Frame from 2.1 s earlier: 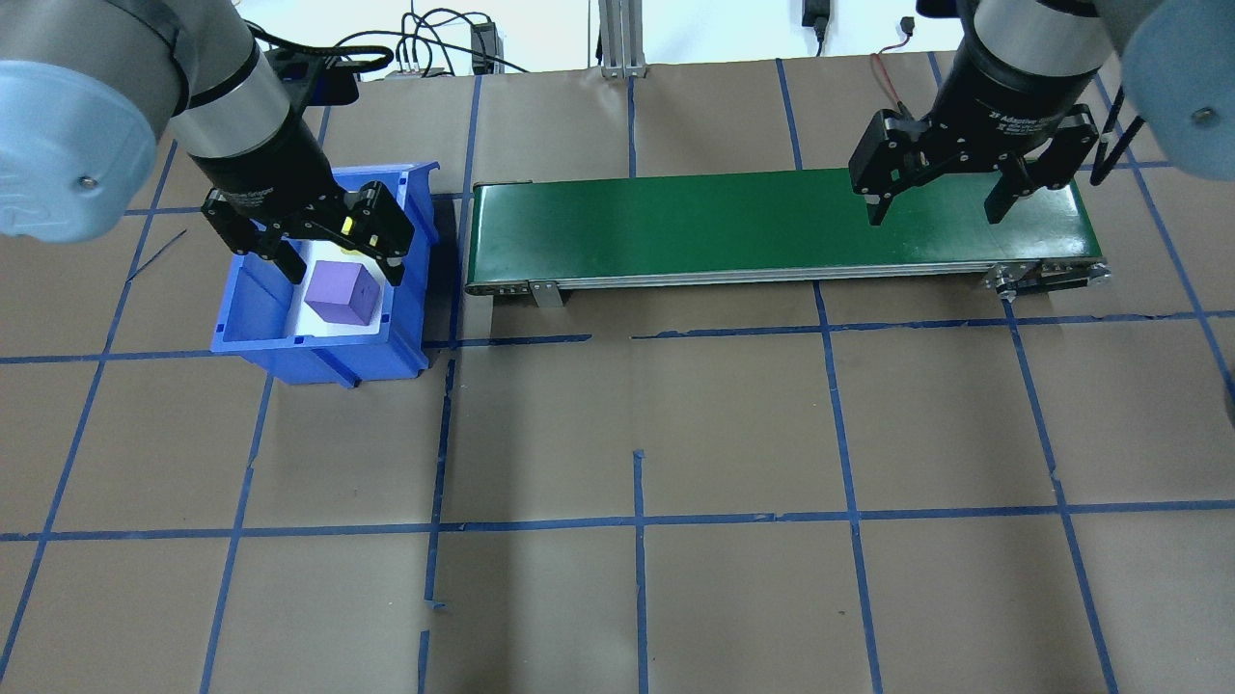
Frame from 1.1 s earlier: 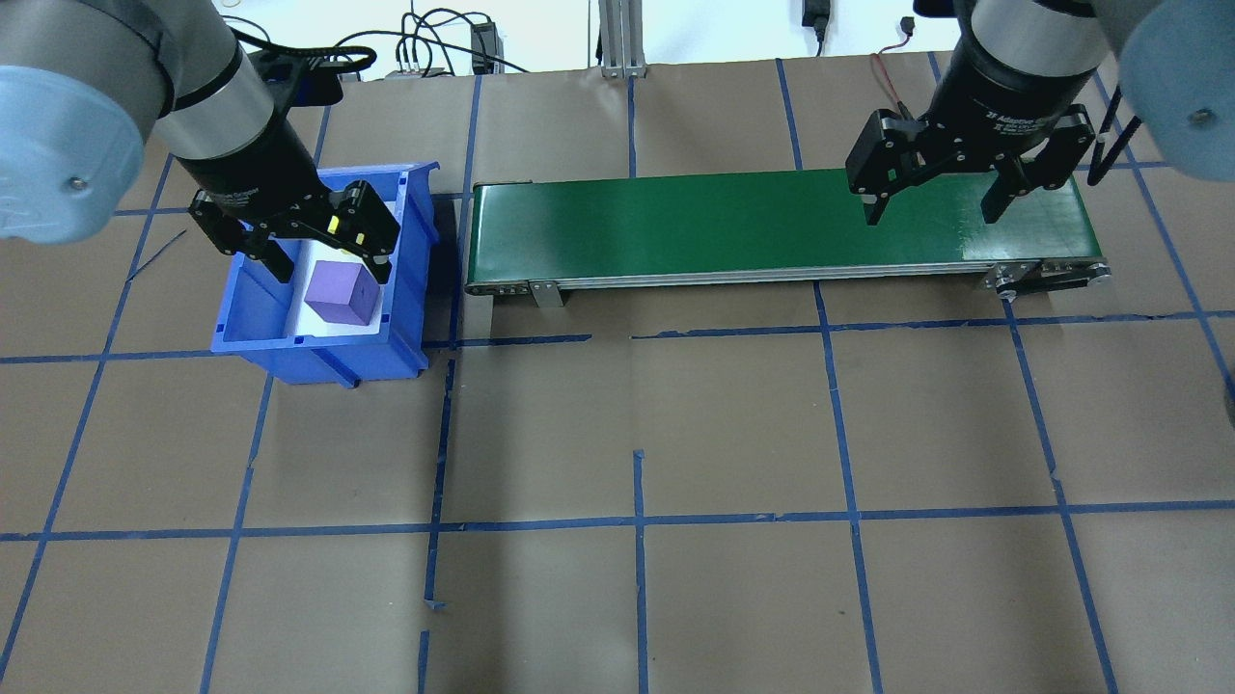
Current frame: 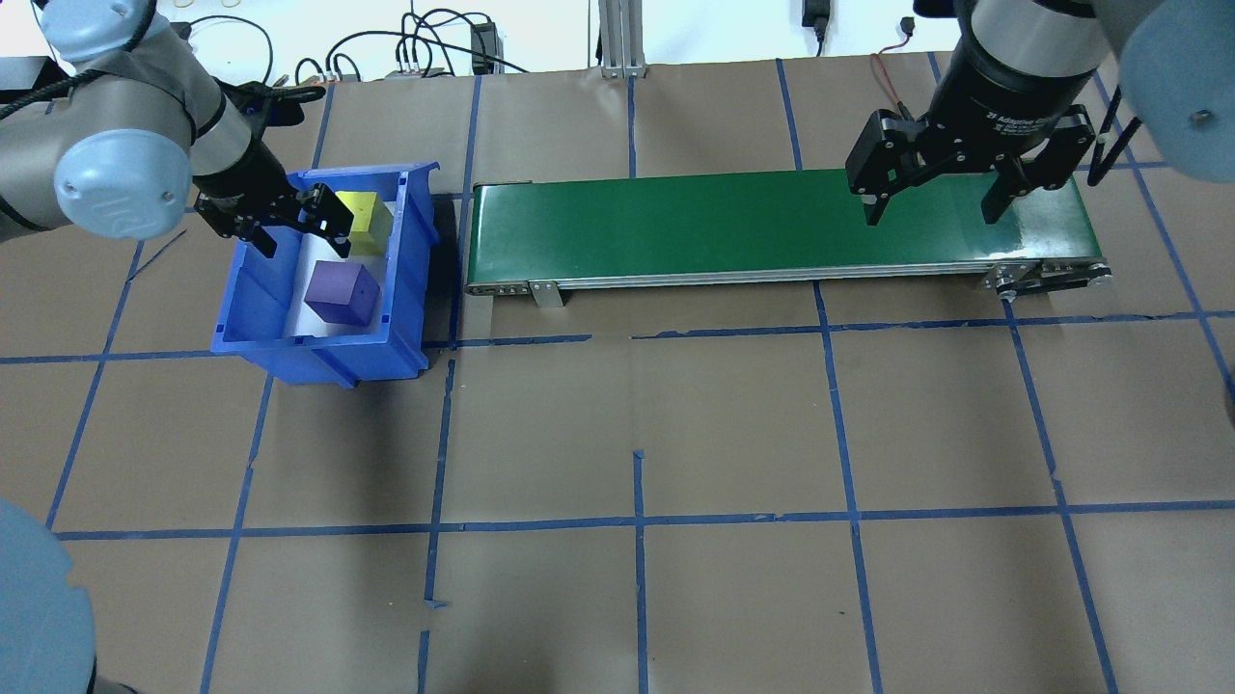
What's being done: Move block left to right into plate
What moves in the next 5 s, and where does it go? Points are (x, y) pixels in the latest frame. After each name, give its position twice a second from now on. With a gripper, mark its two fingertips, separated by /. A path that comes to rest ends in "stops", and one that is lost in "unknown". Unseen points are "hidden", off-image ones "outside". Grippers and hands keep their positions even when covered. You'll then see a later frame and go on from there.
purple block: (342, 293) (342, 293) (342, 293) (337, 287) (326, 245) (342, 167) (463, 164) (514, 204) (515, 215) (540, 210) (564, 208)
robot's left gripper: (273, 250)/(343, 250) (297, 270)/(362, 270) (336, 298)/(360, 298) (336, 292)/(352, 293) (294, 221)/(313, 223) (380, 145)/(400, 147) (477, 161)/(501, 163) (494, 213)/(551, 215) (442, 186)/(510, 189) (396, 172)/(466, 173) (317, 163)/(386, 166)
robot's right gripper: (872, 216)/(982, 215) (872, 216)/(982, 215) (872, 216)/(982, 215) (872, 217)/(982, 216) (872, 217)/(981, 216) (872, 220)/(981, 219) (871, 221)/(980, 220) (871, 221)/(980, 220) (872, 221)/(981, 220) (873, 222)/(981, 221) (917, 196)/(1025, 193)

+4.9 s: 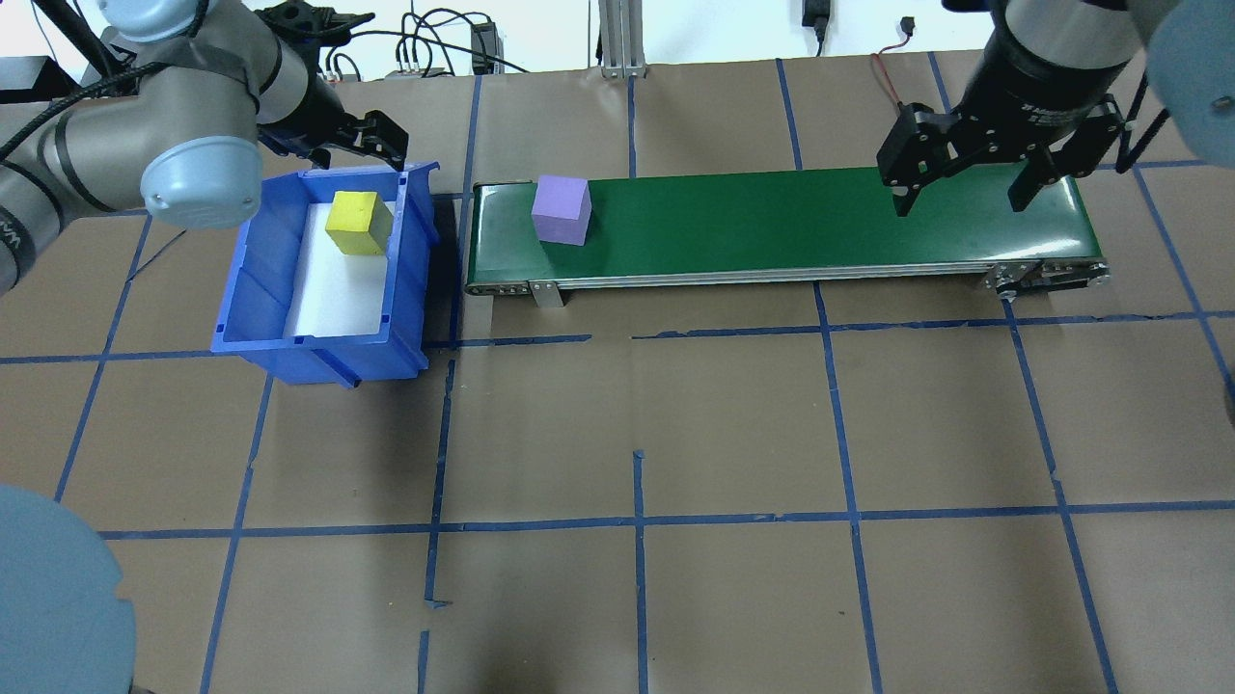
purple block: (560, 208) (584, 208) (607, 206) (636, 206) (660, 206) (682, 204) (711, 202) (733, 202) (762, 200) (788, 200) (810, 199)
yellow block: (359, 222) (359, 222) (359, 222) (361, 222) (347, 166) (415, 120) (523, 157) (555, 179) (571, 207) (597, 202) (617, 200)
robot's left gripper: (331, 161)/(400, 164) (314, 190)/(378, 194) (336, 223)/(392, 226) (356, 227)/(382, 228) (325, 164)/(355, 167) (415, 122)/(448, 125) (506, 159)/(540, 160) (519, 178)/(585, 181) (516, 182)/(583, 186) (440, 173)/(515, 178) (278, 231)/(369, 223)
robot's right gripper: (903, 206)/(1011, 202) (982, 143)/(1087, 143) (1078, 134)/(1174, 141) (1045, 146)/(1119, 157) (1019, 140)/(1085, 151) (978, 157)/(1034, 172) (956, 165)/(1007, 184) (949, 161)/(998, 182) (946, 163)/(994, 185) (942, 151)/(987, 179) (926, 145)/(971, 176)

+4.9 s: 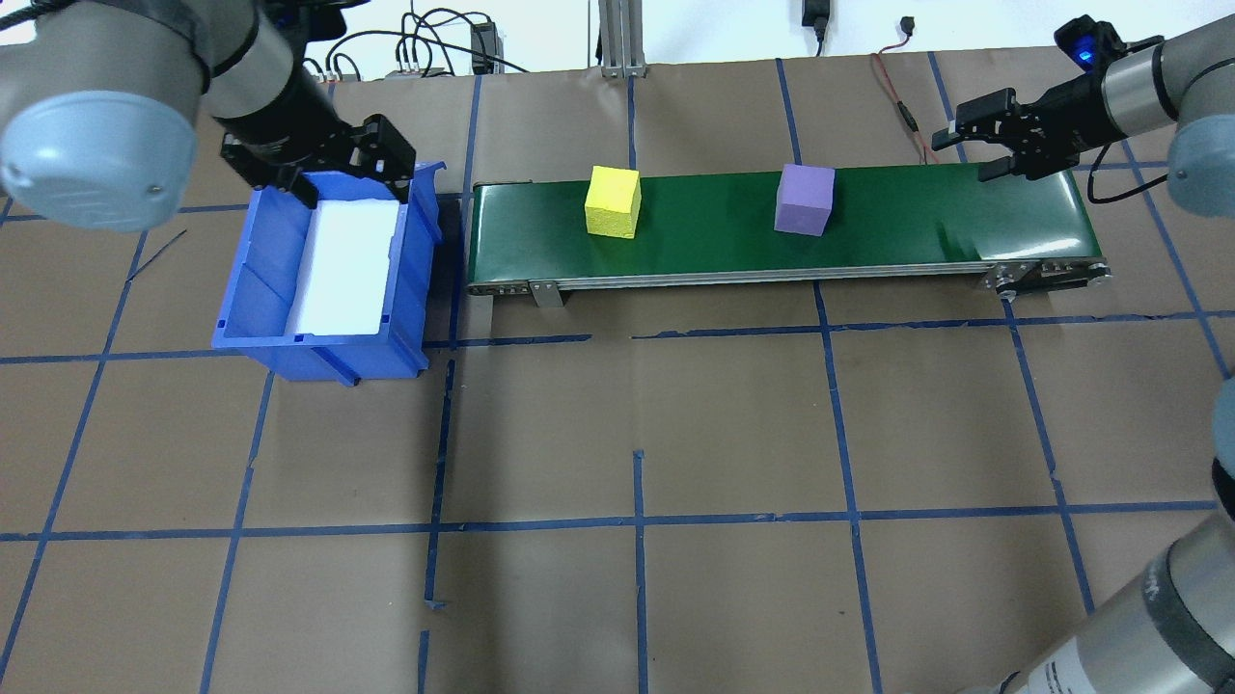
purple block: (805, 199) (834, 198) (860, 197) (886, 195) (907, 196) (940, 198) (1038, 188) (1187, 264) hidden hidden hidden
yellow block: (612, 200) (641, 200) (667, 199) (693, 199) (719, 197) (744, 195) (771, 195) (798, 193) (824, 192) (849, 190) (875, 189)
robot's left gripper: (296, 217)/(384, 210) (247, 245)/(342, 236) (236, 234)/(331, 224) (235, 248)/(332, 240) (240, 273)/(337, 264) (238, 272)/(334, 264) (241, 271)/(337, 262) stops
robot's right gripper: (930, 145)/(974, 175) (908, 163)/(960, 187) (906, 161)/(962, 184) (895, 165)/(950, 190) (882, 173)/(934, 200) (908, 209)/(933, 218) (1007, 193)/(1031, 196) (1201, 272)/(1230, 274) outside outside outside

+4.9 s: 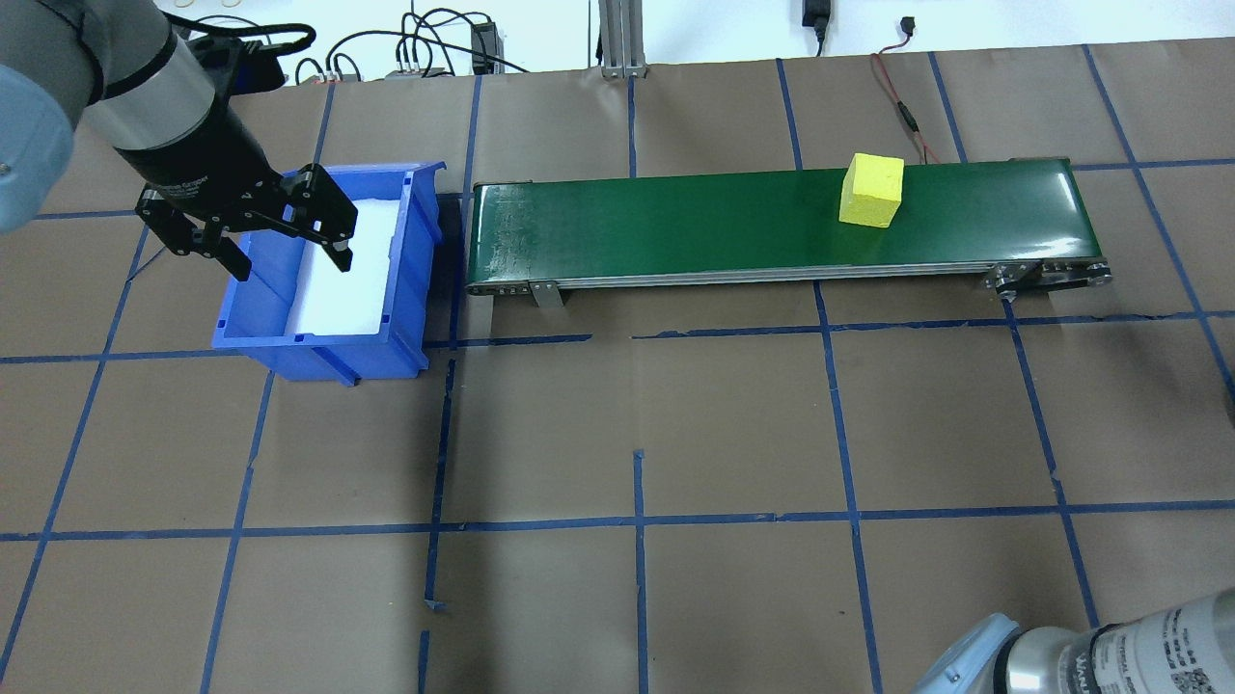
yellow block: (870, 189) (896, 189) (922, 187) (949, 187) (972, 188) (998, 188) (1066, 220) hidden hidden hidden hidden
robot's right gripper: outside (1169, 247)/outside (1033, 168)/(1100, 194) (963, 150)/(1020, 186) (953, 173)/(988, 194) (975, 182)/(997, 192) (1076, 234)/(1104, 240) outside outside outside outside

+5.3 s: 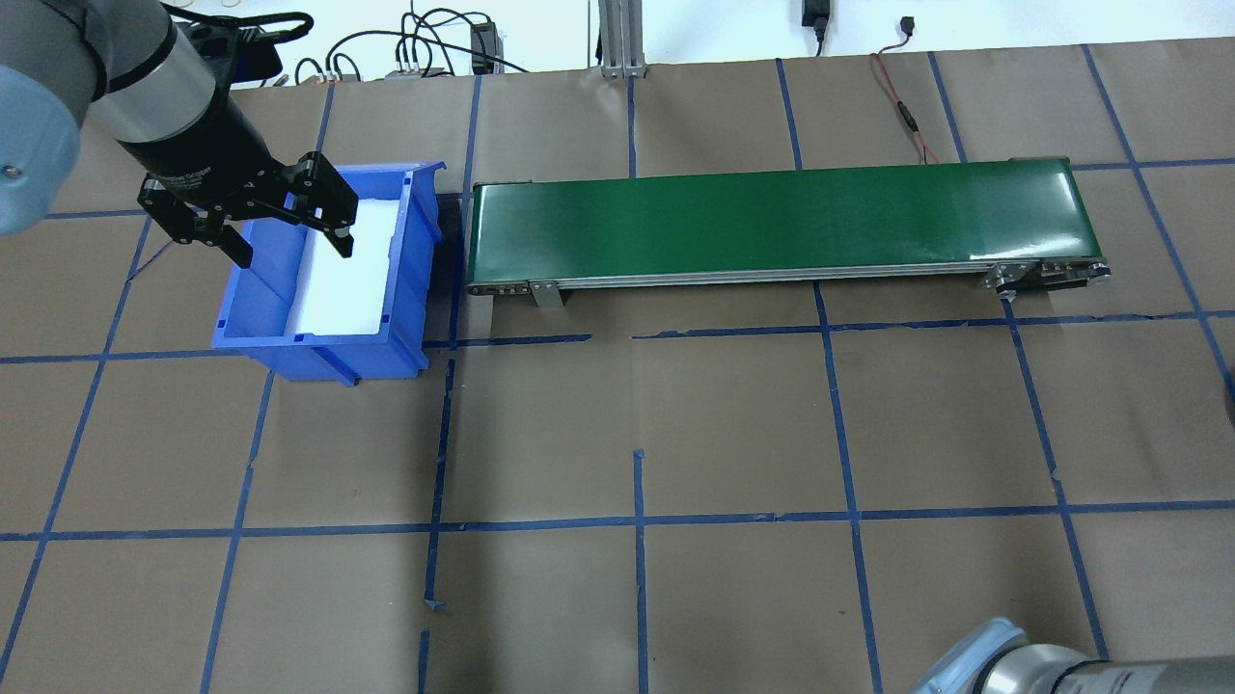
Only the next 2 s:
robot's right gripper: outside (1090, 241)/(1201, 236) (924, 197)/(1031, 194) (866, 199)/(971, 197) (864, 196)/(971, 194)

